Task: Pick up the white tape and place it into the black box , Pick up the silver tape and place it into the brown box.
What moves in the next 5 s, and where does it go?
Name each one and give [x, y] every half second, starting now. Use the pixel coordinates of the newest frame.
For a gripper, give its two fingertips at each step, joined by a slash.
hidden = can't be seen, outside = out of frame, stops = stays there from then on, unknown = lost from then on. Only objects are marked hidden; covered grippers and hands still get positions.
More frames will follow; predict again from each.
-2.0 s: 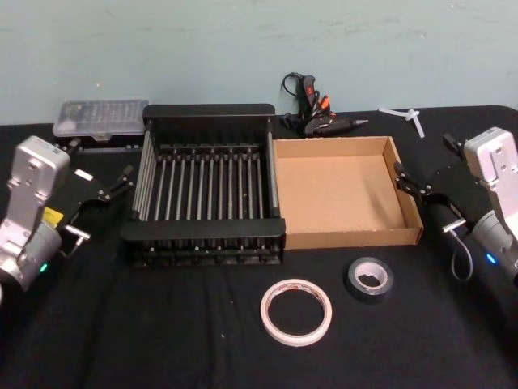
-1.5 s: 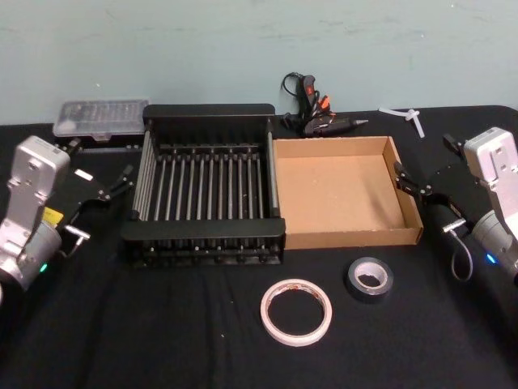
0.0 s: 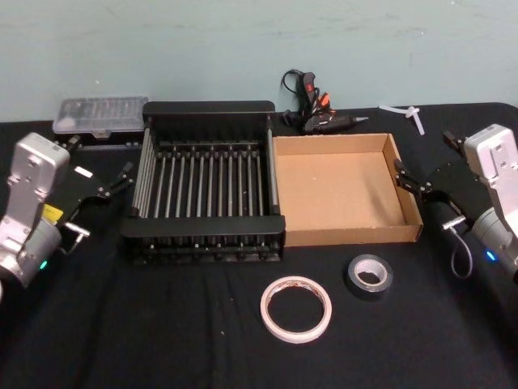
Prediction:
robot's right gripper: [395, 157]/[441, 133] [395, 160]/[441, 138] [391, 171]/[437, 148] [384, 199]/[429, 175] [384, 235]/[427, 211] [380, 255]/[423, 234] [373, 265]/[415, 244] [365, 264]/[406, 244] [364, 264]/[405, 244] [369, 261]/[400, 246] [381, 257]/[391, 252]

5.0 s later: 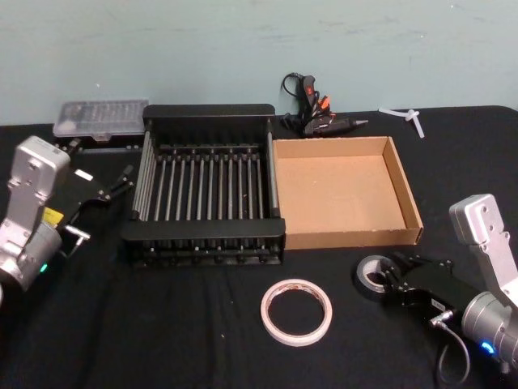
silver tape roll: [376, 277] [376, 277] [375, 271] [373, 246] [360, 212] [348, 179] [337, 162] [336, 167] [341, 179] stops
robot's right gripper: [381, 257]/[391, 252] [383, 256]/[390, 253] [380, 253]/[386, 249] [379, 227]/[385, 223] [368, 180]/[374, 177] [355, 146]/[361, 144] [344, 144]/[350, 142] [343, 149]/[349, 147] [335, 150]/[354, 144] [327, 153]/[363, 141] [325, 154]/[365, 140]

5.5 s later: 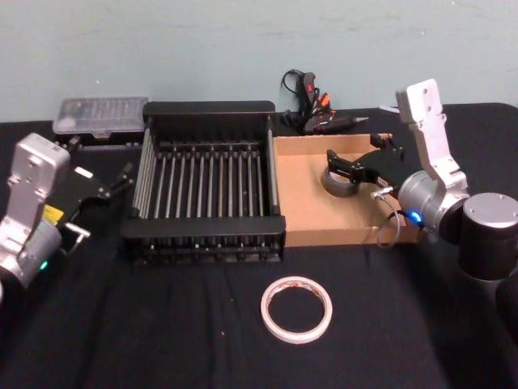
robot's right gripper: [329, 148]/[369, 135] [331, 163]/[371, 145] [329, 201]/[368, 178] [319, 248]/[357, 219] [303, 281]/[338, 249] [296, 293]/[331, 260] [293, 294]/[328, 262] [292, 294]/[326, 262] [292, 294]/[326, 263] [298, 287]/[319, 268] [309, 281]/[314, 277]

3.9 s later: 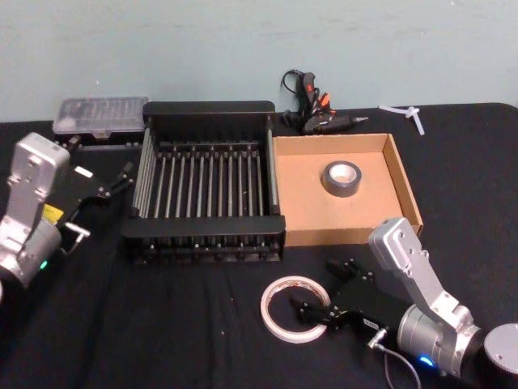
white tape roll: [296, 310] [297, 310] [298, 309] [299, 309] [296, 304] [291, 293] [283, 261] [262, 214] [238, 180] [233, 180] [233, 188]
robot's right gripper: [292, 295]/[326, 263] [297, 289]/[320, 267] [307, 282]/[314, 275] [309, 281]/[313, 277] [307, 278]/[311, 274] [301, 266]/[305, 261] [294, 231]/[298, 227] [276, 182]/[280, 178] [254, 149]/[258, 146] [237, 143]/[242, 140] [236, 146]/[240, 143]

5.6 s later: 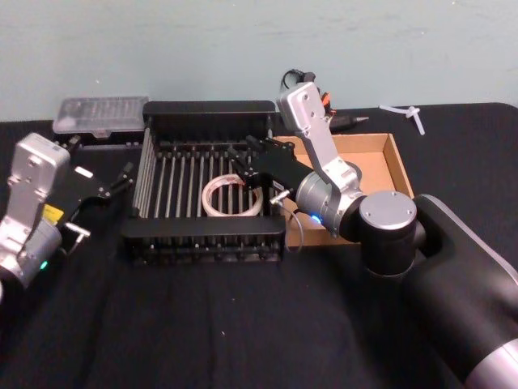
robot's right gripper: [229, 147]/[243, 139] [219, 152]/[252, 134] [217, 155]/[256, 132] [224, 146]/[263, 125] [277, 116]/[320, 98] [339, 116]/[384, 102] [354, 143]/[398, 130] [354, 150]/[398, 137] stops

